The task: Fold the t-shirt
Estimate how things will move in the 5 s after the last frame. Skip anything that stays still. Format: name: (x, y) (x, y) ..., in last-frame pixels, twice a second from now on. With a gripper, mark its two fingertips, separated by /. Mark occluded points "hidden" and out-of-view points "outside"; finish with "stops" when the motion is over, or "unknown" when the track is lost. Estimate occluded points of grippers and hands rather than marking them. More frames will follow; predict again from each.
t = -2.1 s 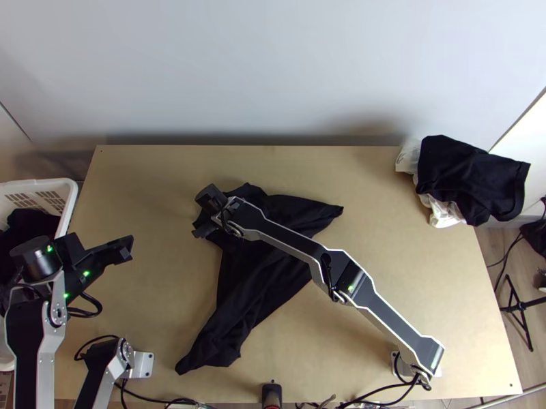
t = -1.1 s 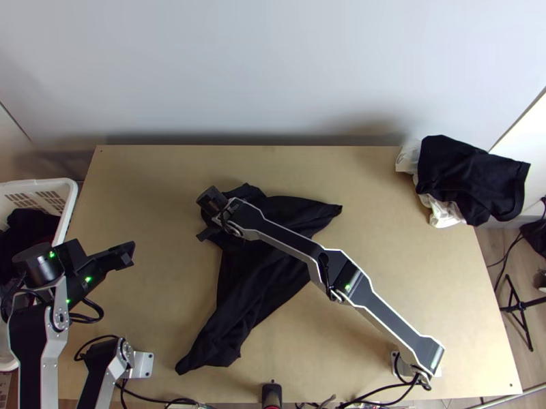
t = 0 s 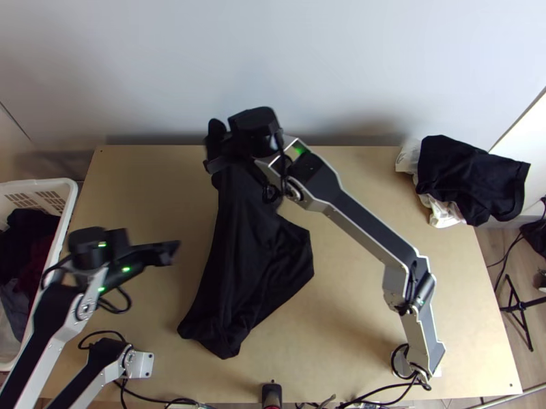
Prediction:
black t-shirt: (247, 259) (252, 253) (254, 244) (256, 239) (257, 237) (257, 235) (260, 218) (273, 160) (264, 152) (279, 153) (299, 177)
robot's left gripper: (158, 246)/(182, 244) (204, 271)/(226, 280) (201, 288)/(222, 302) (193, 290)/(215, 303) (194, 286)/(217, 298) (199, 281)/(199, 281) (166, 241)/(166, 241) (99, 177)/(99, 177) (40, 132)/(40, 132) (17, 138)/(17, 138) (33, 171)/(33, 171)
robot's right gripper: (222, 130)/(223, 130) (230, 114)/(230, 114) (245, 96)/(245, 96) (250, 92)/(250, 92) (251, 91)/(252, 91) (251, 92)/(252, 91) (281, 68)/(282, 68) (398, 4)/(398, 4) outside (487, 6)/(487, 6) (517, 75)/(518, 75)

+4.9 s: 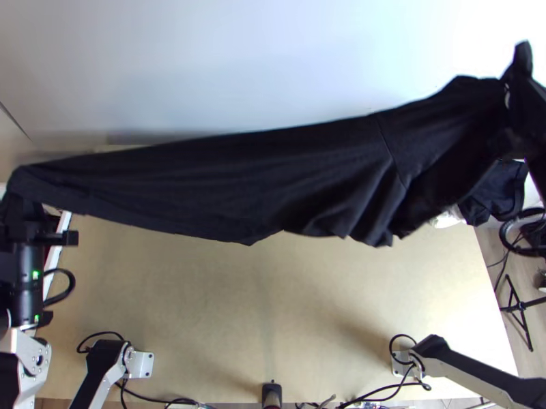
black t-shirt: (299, 172) (299, 198) (310, 233) (264, 269) (249, 242) (241, 224) (232, 221) stops
robot's left gripper: (29, 166)/(29, 166) (29, 181)/(29, 181) (8, 220)/(8, 220) (70, 227)/(70, 227) (129, 198)/(129, 198) (112, 173)/(112, 173) (89, 184)/(116, 174) (104, 208)/(136, 207) (157, 255)/(183, 266) (191, 289)/(209, 309) (222, 302)/(234, 329)
robot's right gripper: (515, 65)/(516, 65) (523, 93)/(523, 93) (545, 146)/outside (434, 165)/(434, 165) (333, 158)/(333, 158) (311, 133)/(311, 133) (293, 133)/(322, 131) (337, 169)/(369, 169) (353, 192)/(384, 195) (369, 219)/(396, 225) (378, 234)/(403, 243)

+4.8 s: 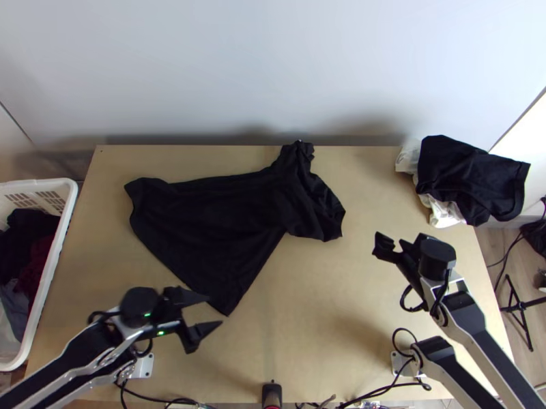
black t-shirt: (232, 221) (232, 221) (232, 221) (233, 217) (236, 204) (232, 204) (228, 204) (227, 204) (225, 204) (217, 200) (217, 200)
robot's left gripper: (210, 300)/(223, 326) (229, 301)/(241, 329) (224, 295)/(235, 323) (226, 290)/(226, 290) (189, 227)/(189, 227) (152, 207)/(152, 207) (150, 214)/(150, 214) (151, 220)/(151, 220) (152, 225)/(152, 225) (145, 226)/(145, 226) (127, 224)/(127, 224)
robot's right gripper: (375, 231)/(400, 239) (382, 233)/(406, 243) (382, 225)/(405, 236) (381, 221)/(404, 233) (367, 234)/(390, 244) (336, 248)/(360, 253) (286, 252)/(310, 253) (284, 235)/(303, 236) (300, 217)/(300, 217) (326, 142)/(326, 142) (352, 131)/(352, 131)

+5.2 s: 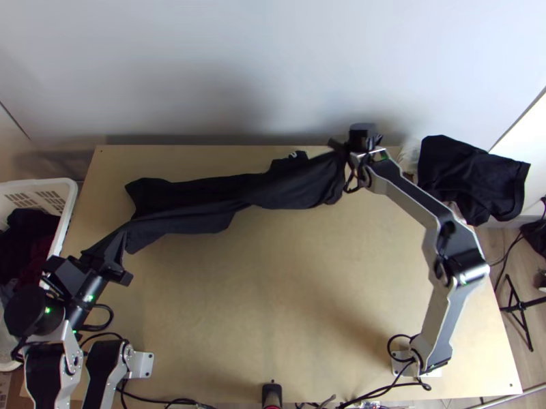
robot's left gripper: (127, 228)/(127, 228) (128, 233)/(128, 233) (130, 234)/(130, 234) (128, 235)/(128, 235) (129, 236)/(129, 236) (130, 238)/(130, 238) (130, 241)/(130, 241) (134, 246)/(134, 246) stops
robot's right gripper: (351, 147)/(351, 147) (351, 169)/(370, 178) (320, 202)/(347, 208) (307, 209)/(333, 212) (308, 200)/(328, 202) (317, 193)/(318, 193) (323, 149)/(324, 149) (333, 151)/(352, 161) (313, 196)/(341, 200) (304, 220)/(331, 222) (304, 205)/(330, 208)

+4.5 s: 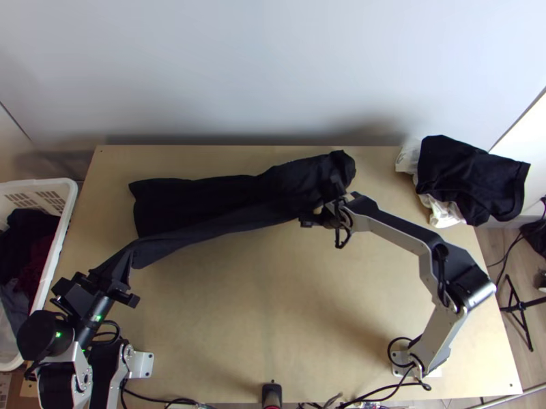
black t-shirt: (224, 204) (224, 204) (224, 204) (224, 204) (236, 195) (253, 179) (260, 187) (303, 183) (324, 215) (307, 258) (271, 272)
robot's left gripper: (133, 247)/(133, 247) (132, 247)/(132, 247) (132, 247)/(132, 247) (133, 247)/(133, 247) (128, 244)/(128, 244) (118, 239)/(118, 239) (113, 237)/(113, 237) (88, 230)/(88, 230) (55, 234)/(55, 234) (0, 258)/(0, 258) outside
robot's right gripper: (304, 220)/(331, 222) (304, 205)/(330, 208) (314, 190)/(324, 191) (316, 187)/(317, 187) (312, 137)/(313, 137) (342, 86)/(342, 87) (340, 102)/(340, 102) (425, 102)/(425, 102) outside outside (485, 198)/(485, 198)

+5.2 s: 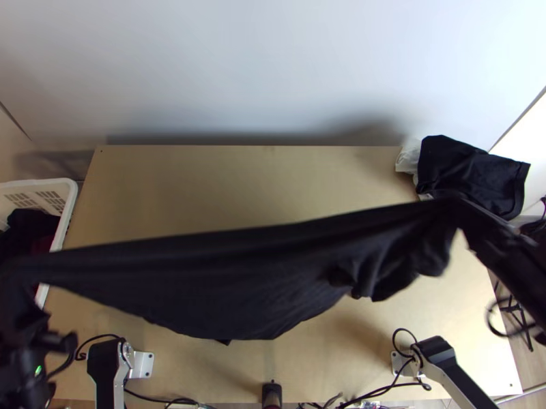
black t-shirt: (256, 273) (252, 245) (249, 221) (250, 226) (251, 231) stops
robot's left gripper: (13, 255)/(13, 255) (56, 206)/(56, 206) (91, 176)/(91, 176) (113, 171)/(113, 171) (106, 187)/(130, 181) (103, 201)/(129, 195) (99, 203)/(126, 197) (91, 207)/(119, 201) (81, 210)/(108, 203) (78, 211)/(106, 204) (83, 209)/(108, 201)
robot's right gripper: (447, 191)/(447, 191) (390, 153)/(390, 153) (352, 137)/(352, 137) (328, 141)/(329, 141) (310, 154)/(336, 158) (284, 204)/(311, 201) (277, 212)/(303, 209) (284, 205)/(310, 203) (285, 207)/(309, 204) (299, 199)/(300, 199) (294, 197)/(294, 197)

